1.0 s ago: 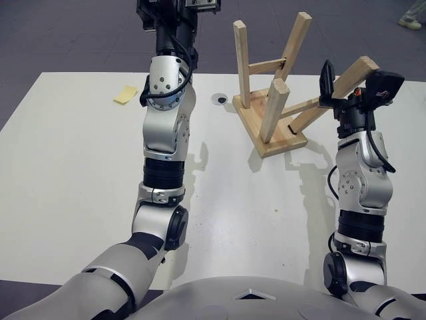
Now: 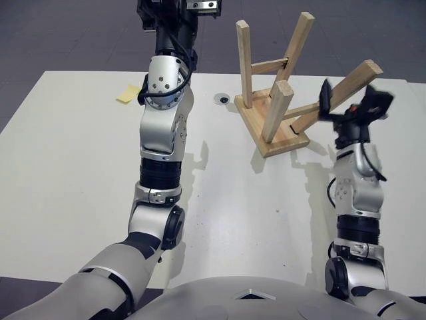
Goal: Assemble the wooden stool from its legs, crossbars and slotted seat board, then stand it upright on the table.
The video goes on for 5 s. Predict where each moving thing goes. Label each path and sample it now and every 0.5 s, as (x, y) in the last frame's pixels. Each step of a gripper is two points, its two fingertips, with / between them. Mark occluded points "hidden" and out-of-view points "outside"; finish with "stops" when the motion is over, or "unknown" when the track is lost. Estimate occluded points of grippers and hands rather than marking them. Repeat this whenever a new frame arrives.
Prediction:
wooden stool: (290, 91) (289, 91) (284, 91) (284, 91) (280, 96) (274, 95) (270, 94) stops
left gripper: outside (155, 49)/(206, 45) (208, 101)/(256, 112) (142, 79)/(190, 79) (202, 85)/(245, 97) (136, 86)/(179, 71) (124, 87)/(165, 68) (144, 92)/(185, 79) (142, 95)/(182, 82) (140, 97)/(180, 85) (144, 96)/(183, 85)
right gripper: (326, 79)/(369, 85) (398, 54)/(413, 65) (335, 77)/(381, 77) (401, 92)/(425, 102) (319, 100)/(363, 105) (386, 6)/(415, 16) (331, 16)/(379, 23) (356, 8)/(405, 8) (324, 48)/(368, 51) (292, 89)/(331, 93) (293, 102)/(327, 106)

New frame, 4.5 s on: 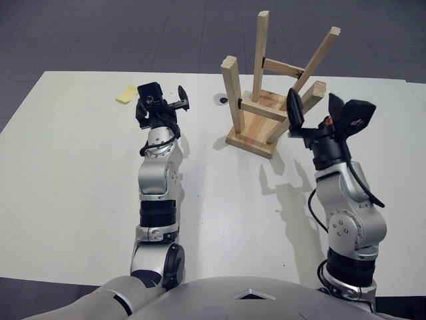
wooden stool: (270, 93) (271, 91) (272, 90) (279, 93) (291, 100) (291, 100) (292, 101) (292, 100) (292, 96) (289, 82) (306, 68)
left gripper: (140, 97)/(180, 85) (144, 96)/(183, 85) (147, 95)/(187, 85) (152, 96)/(192, 87) (158, 88)/(200, 83) (155, 81)/(199, 78) (152, 81)/(196, 77) (152, 81)/(195, 77) (153, 82)/(196, 78) stops
right gripper: (292, 89)/(331, 93) (293, 102)/(327, 106) (295, 116)/(323, 120) (297, 133)/(316, 136) (273, 146)/(294, 148) (239, 135)/(271, 131) (228, 122)/(261, 118) (235, 119)/(259, 117) (246, 118)/(258, 117) (251, 109)/(265, 110) (281, 71)/(297, 79)

